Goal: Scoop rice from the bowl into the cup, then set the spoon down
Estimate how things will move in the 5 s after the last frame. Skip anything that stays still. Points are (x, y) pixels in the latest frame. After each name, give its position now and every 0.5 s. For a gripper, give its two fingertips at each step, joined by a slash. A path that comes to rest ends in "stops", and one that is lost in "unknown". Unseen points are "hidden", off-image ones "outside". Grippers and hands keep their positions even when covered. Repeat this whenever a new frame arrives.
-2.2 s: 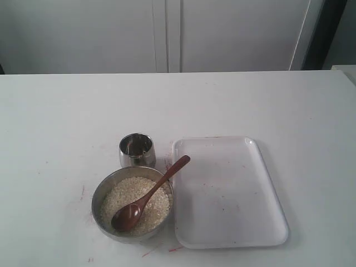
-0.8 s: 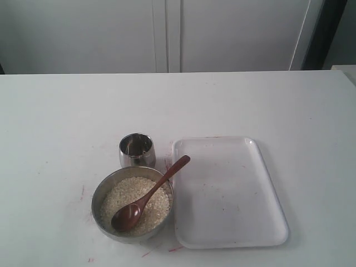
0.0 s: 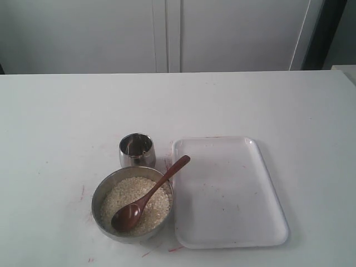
robot's right gripper: outside outside outside (297, 104)/(297, 104) (247, 101)/(247, 101) (196, 137)/(196, 137) (175, 148)/(175, 148) (190, 153)/(190, 152) (186, 170)/(173, 149) (179, 179)/(166, 159) (180, 180)/(168, 160)

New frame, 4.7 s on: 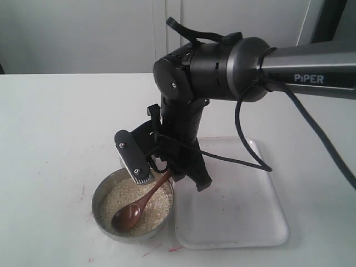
brown wooden spoon: (149, 195) (149, 195) (149, 186) (158, 180) (172, 176) (179, 173) (176, 172) (172, 171) (171, 175) (171, 186) (170, 198)
robot's right gripper: (179, 179)/(166, 159) (180, 180)/(168, 160) (182, 180)/(175, 169) (196, 173)/(198, 164) (217, 191)/(219, 178) (216, 166)/(213, 155) (204, 167)/(201, 156) (198, 168)/(196, 158) (201, 173)/(198, 163) (206, 190)/(203, 179) (200, 206)/(200, 195)

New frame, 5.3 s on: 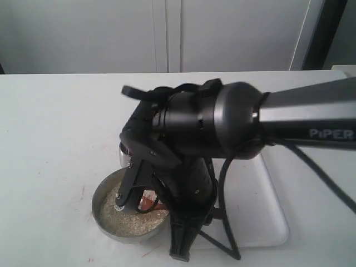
brown wooden spoon: (170, 206) (170, 193) (168, 176) (161, 129) (166, 127) (171, 126) (175, 125) (175, 128) hidden hidden hidden
robot's right gripper: (206, 224)/(208, 212) (206, 215)/(208, 203) (199, 205)/(203, 194) (187, 156)/(191, 147) (199, 151)/(201, 141) (207, 133)/(207, 124) (208, 130)/(208, 120) (212, 128)/(210, 119) (196, 111)/(192, 102) (195, 93)/(191, 84) (194, 98)/(190, 89)

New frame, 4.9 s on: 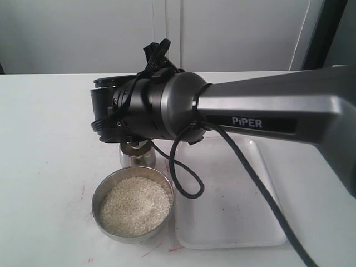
brown wooden spoon: hidden hidden hidden hidden hidden (227, 84) (248, 129) (237, 163) (228, 168) (221, 166) (220, 174)
robot's right gripper: (194, 96)/(189, 87) (194, 105)/(191, 96) (192, 101)/(189, 92) (198, 111)/(195, 101) (206, 102)/(208, 91) (241, 88)/(252, 81) (259, 171)/(271, 168) (240, 193)/(251, 191) (235, 205)/(246, 204) (224, 198)/(234, 197) (224, 204)/(234, 203)

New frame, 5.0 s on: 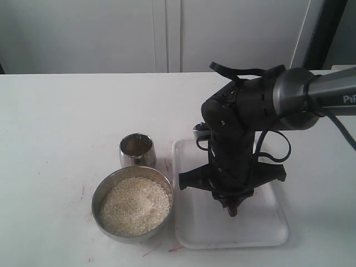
brown wooden spoon: (220, 174) (218, 180) (217, 188) stops
robot's right gripper: (224, 204)/(234, 203) (219, 206)/(231, 206) (220, 209)/(237, 207) (273, 192)/(276, 191) (347, 243)/(347, 243) outside outside outside outside outside outside

